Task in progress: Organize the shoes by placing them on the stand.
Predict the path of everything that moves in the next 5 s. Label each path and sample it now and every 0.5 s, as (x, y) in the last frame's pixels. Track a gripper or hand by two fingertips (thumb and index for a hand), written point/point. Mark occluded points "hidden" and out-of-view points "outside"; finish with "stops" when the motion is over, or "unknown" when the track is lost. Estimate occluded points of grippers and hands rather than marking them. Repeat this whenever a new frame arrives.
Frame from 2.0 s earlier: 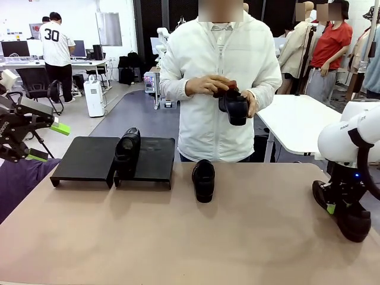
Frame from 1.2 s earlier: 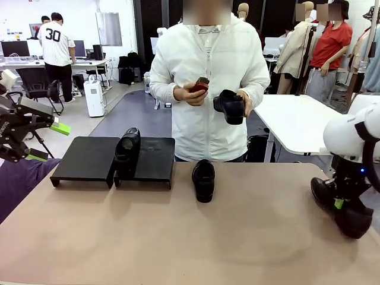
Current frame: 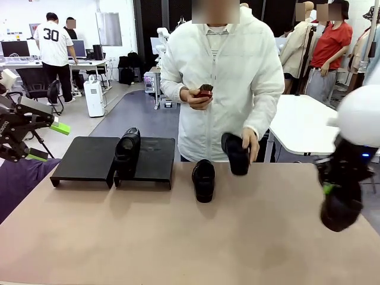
black leather shoe with buckle: (340, 197) (354, 195) (369, 194) (313, 197) (247, 209) (205, 224) (199, 234) (198, 245) stops
black leather shoe: (236, 153) (236, 166) (236, 178) (236, 183) stops
red-brown shoe brush: (204, 93) (207, 96) (210, 99) (207, 104) hidden hidden hidden hidden hidden hidden hidden
hand on the left: (200, 91)/(209, 98) (203, 94)/(212, 101) (206, 97)/(215, 104) (204, 103)/(213, 110) outside outside outside outside outside (191, 162)/(186, 166) (192, 161)/(187, 166)
hand on the right: (245, 147)/(251, 163) (247, 149)/(249, 160) (249, 151)/(246, 158) (247, 157)/(248, 161) (245, 160)/(248, 165) (243, 160)/(247, 165) (243, 161)/(246, 165) (243, 161)/(246, 165) (246, 161)/(249, 166) (251, 162)/(254, 166) (251, 162)/(254, 166)
robot's right gripper: (330, 192)/(329, 192) (362, 182)/(361, 182) outside (310, 190)/(309, 189) (211, 210)/(210, 210) (191, 219)/(190, 219) (190, 228)/(189, 227) (193, 234)/(189, 233) (199, 226)/(180, 223) (272, 187)/(242, 176) (370, 192)/(339, 169)

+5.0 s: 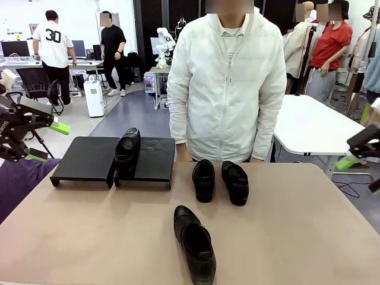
hand on the left: (192, 161)/(187, 166) outside (184, 160)/(180, 165) (183, 160)/(179, 165) (187, 159)/(183, 165) outside outside outside outside outside outside
robot's left gripper: (67, 132)/(48, 155) (67, 132)/(48, 155) (67, 132)/(48, 155) (69, 134)/(49, 157) (183, 218)/(142, 234) (220, 230)/(182, 237) (210, 229)/(175, 237) (202, 238)/(170, 246) (196, 246)/(164, 254) (192, 251)/(172, 256) (190, 256)/(187, 257)

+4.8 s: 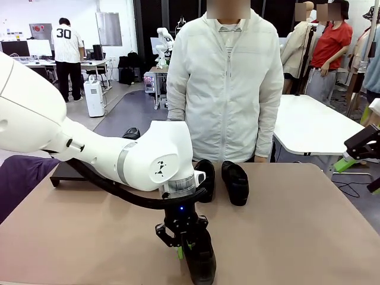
black leather shoe with buckle: (197, 245) (199, 242) (182, 204) (176, 192) (172, 187) (160, 150) (161, 136) (157, 139) (153, 144) (148, 159) (148, 159)
robot's left gripper: (191, 255)/(181, 257) (190, 249)/(189, 249) (171, 204)/(170, 204) (166, 204)/(164, 204) (162, 205)/(161, 205) (146, 162)/(145, 162) (147, 147)/(146, 147) (145, 152)/(144, 152) (146, 151)/(143, 151) (153, 145)/(138, 148) (157, 144)/(133, 148)

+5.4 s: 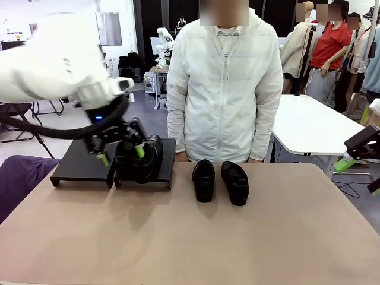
robot's left gripper: (141, 156)/(111, 162) (60, 174)/(32, 196) (50, 176)/(24, 201) (54, 176)/(27, 200) stops
robot's right gripper: (369, 191)/(337, 170) (369, 191)/(337, 170) (369, 191)/(337, 170) (369, 191)/(337, 170) (369, 191)/(337, 170) (313, 173)/(281, 161) (244, 158)/(219, 153) (246, 154)/(220, 149) (227, 175)/(203, 174) (229, 180)/(205, 178) (223, 177)/(199, 174)

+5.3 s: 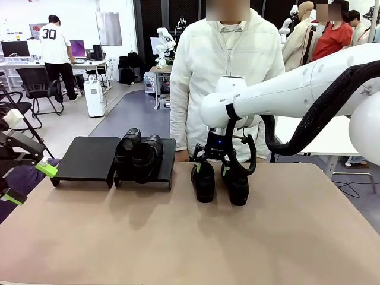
black leather shoe: (204, 180) (203, 180) (203, 180) (201, 180) (196, 178) (195, 174) (209, 163) (202, 178) (185, 223) (161, 241) (150, 238)
robot's right gripper: (222, 175)/(199, 171) (223, 178)/(202, 174) (217, 181)/(207, 179) (213, 183)/(212, 183) (210, 172)/(209, 172) (208, 179)/(207, 178) (223, 169)/(222, 168) (214, 178)/(213, 178) (198, 237)/(197, 237) (168, 245)/(167, 245) (155, 242)/(154, 242)

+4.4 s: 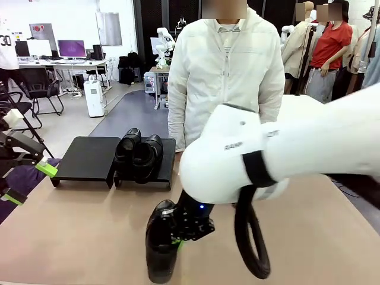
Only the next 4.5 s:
black leather shoe: (163, 241) (152, 238) (147, 237) stops
robot's right gripper: (174, 248)/(173, 248) (156, 242)/(155, 242) (159, 242)/(149, 238) (163, 240)/(137, 230) (189, 214)/(154, 195) (264, 190)/(233, 162) (258, 197)/(225, 168) (375, 172)/(360, 122) outside/(378, 121) outside/(376, 121)

